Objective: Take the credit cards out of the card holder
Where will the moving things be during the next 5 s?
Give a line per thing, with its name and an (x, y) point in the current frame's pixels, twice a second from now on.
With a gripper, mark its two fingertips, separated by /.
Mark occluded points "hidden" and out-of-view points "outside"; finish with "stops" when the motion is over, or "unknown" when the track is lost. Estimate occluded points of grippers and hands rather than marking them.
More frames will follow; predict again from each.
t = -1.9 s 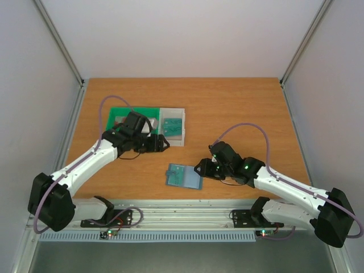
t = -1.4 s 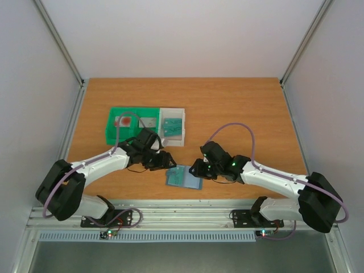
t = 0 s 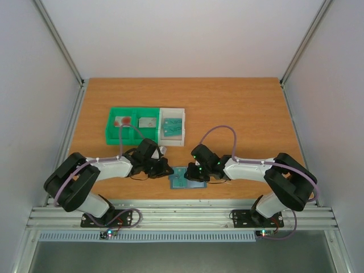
teal credit card: (180, 177) (181, 177) (182, 177) (183, 177) (184, 177) (185, 177) (187, 177) (186, 177) (191, 175) (198, 173) (196, 177)
robot's left gripper: (174, 172)/(174, 172) (175, 172)/(175, 172) (175, 173)/(175, 173) (175, 173)/(175, 173) (173, 172)/(176, 171) (176, 174)/(177, 174) (178, 173)/(178, 173) (178, 171)/(179, 171) (180, 172)/(180, 172) (180, 172)/(180, 171) (181, 162)/(186, 162)
robot's right gripper: (184, 178)/(187, 178) (184, 178)/(186, 177) (185, 177)/(185, 177) (190, 176)/(190, 176) (192, 175)/(192, 175) (188, 177)/(190, 176) (190, 176)/(192, 176) (189, 177)/(192, 176) (190, 175)/(190, 175) (201, 172)/(201, 172) (199, 173)/(199, 173)

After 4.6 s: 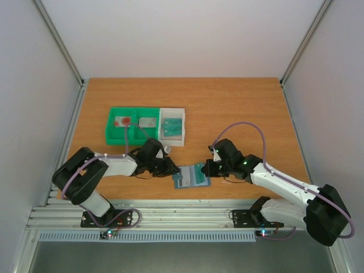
teal credit card: (201, 173) (194, 178) (192, 172) (189, 166) (187, 161) (175, 134) (172, 126) stops
robot's left gripper: (178, 172)/(180, 171) (181, 164)/(184, 165) (177, 174)/(179, 175) (178, 174)/(178, 174) (178, 160)/(178, 160) (165, 129)/(165, 129) (166, 123)/(166, 123) (166, 122)/(172, 120) (160, 125)/(170, 122) (167, 152)/(173, 150) (172, 165)/(179, 162)
robot's right gripper: (201, 171)/(201, 171) (198, 176)/(198, 176) (194, 178)/(194, 178) (193, 177)/(194, 174) (198, 172)/(209, 160) (202, 169)/(215, 158) (202, 170)/(216, 159) (201, 170)/(215, 159) (197, 171)/(211, 164) (194, 171)/(199, 169) (190, 174)/(193, 173)

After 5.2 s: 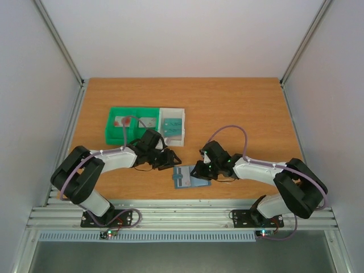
blue card holder: (192, 176) (192, 176) (192, 176) (196, 177) (200, 178) stops
white patterned credit card: (184, 176) (184, 176) (185, 176) (189, 176) (193, 177) (195, 177) (195, 177) (197, 178) (201, 178) (197, 178) (201, 178)
robot's left gripper: (176, 165)/(182, 163) (177, 166)/(183, 164) (183, 170)/(188, 166) (191, 167)/(196, 163) (202, 169)/(207, 166) (191, 168)/(200, 166) (188, 170)/(199, 168) (193, 170)/(202, 167) (200, 173)/(208, 170) (203, 172)/(210, 169) (208, 176)/(215, 173)
robot's right gripper: (191, 176)/(194, 176) (190, 177)/(193, 176) (191, 177)/(193, 176) (195, 175)/(199, 174) (203, 174)/(207, 173) (208, 180)/(211, 179) (206, 178)/(208, 177) (206, 177)/(208, 177) (205, 176)/(207, 176) (208, 178)/(210, 177) (217, 176)/(221, 175)

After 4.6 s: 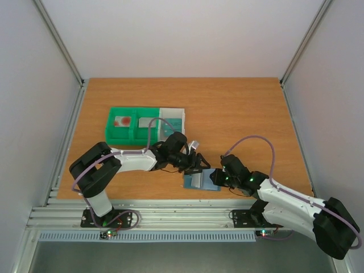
white patterned credit card: (197, 178) (202, 178) (206, 179) (205, 177) (199, 176) (181, 157) (159, 134) hidden hidden hidden hidden
robot's left gripper: (204, 171)/(211, 168) (208, 176)/(215, 173) (197, 174)/(203, 172) (200, 174)/(203, 173) (198, 172)/(198, 172) (183, 157)/(183, 157) (155, 134)/(155, 134) (143, 120)/(143, 120) (145, 120)/(145, 120) (146, 120)/(148, 118) (143, 120)/(153, 111)
robot's right gripper: (210, 178)/(212, 177) (218, 176)/(222, 175) (213, 180)/(216, 180) (212, 181)/(214, 181) (212, 181)/(214, 181) (213, 182)/(215, 181) (205, 177)/(220, 172) (206, 178)/(223, 173) (208, 177)/(226, 171) (207, 175)/(225, 169) (210, 172)/(228, 166)

